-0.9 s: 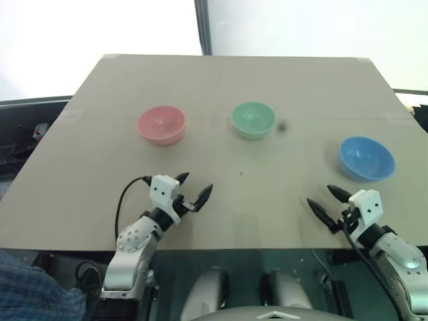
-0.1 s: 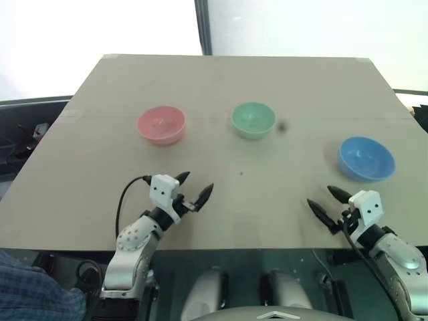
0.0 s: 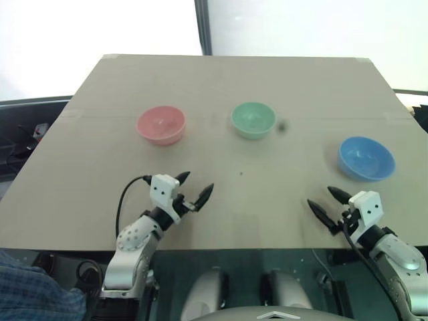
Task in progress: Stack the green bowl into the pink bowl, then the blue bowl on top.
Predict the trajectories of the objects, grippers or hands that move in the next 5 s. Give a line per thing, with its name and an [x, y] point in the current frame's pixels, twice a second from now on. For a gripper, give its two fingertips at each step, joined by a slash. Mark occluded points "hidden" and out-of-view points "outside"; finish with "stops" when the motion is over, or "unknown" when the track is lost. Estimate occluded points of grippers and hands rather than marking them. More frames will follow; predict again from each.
pink bowl: [161, 125] [161, 125] [161, 125] [162, 125] [153, 123] [161, 129] [188, 147] [214, 165] [225, 173] stops
left gripper: [191, 171]/[214, 183] [177, 150]/[200, 160] [163, 128]/[187, 137] [159, 135]/[178, 147] [159, 134]/[171, 144] [168, 133]/[177, 142] [187, 133]/[195, 149] [205, 134]/[213, 155] [184, 136]/[198, 154] [163, 139]/[182, 154] [154, 140]/[175, 155]
right gripper: [327, 187]/[307, 199] [320, 169]/[301, 185] [314, 151]/[295, 171] [310, 146]/[290, 167] [309, 145]/[289, 167] [310, 146]/[290, 167] [312, 147]/[292, 168] [315, 148]/[293, 168] [308, 133]/[287, 149] [269, 125]/[255, 141] [256, 125]/[247, 137]

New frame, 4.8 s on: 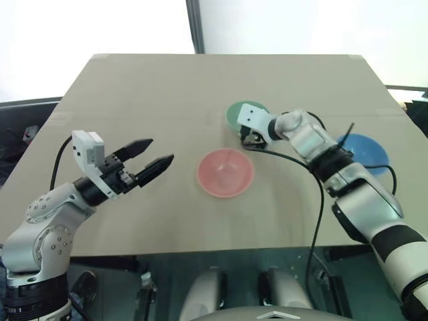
green bowl: [248, 120] [251, 113] [253, 115] [235, 149] [227, 168] [231, 165] stops
blue bowl: [361, 156] [361, 156] [361, 156] [361, 156] [361, 156] [362, 156] [353, 154] [309, 150] [265, 146] [237, 150] [233, 164]
left gripper: [153, 140]/[174, 154] [156, 140]/[176, 155] [160, 142]/[180, 158] [169, 141]/[186, 158] [181, 138]/[196, 157] [201, 130]/[213, 153] [211, 127]/[221, 151] [195, 132]/[207, 154] [180, 137]/[193, 157] [170, 141]/[184, 160] [168, 144]/[183, 162]
right gripper: [254, 126]/[243, 139] [258, 123]/[251, 133] [261, 128]/[258, 136] [229, 152]/[236, 170] [248, 154]/[251, 179] [319, 143]/[310, 166] [333, 157]/[327, 172] [300, 158]/[295, 171] [266, 159]/[263, 170] [252, 151]/[248, 168] [268, 130]/[258, 165]

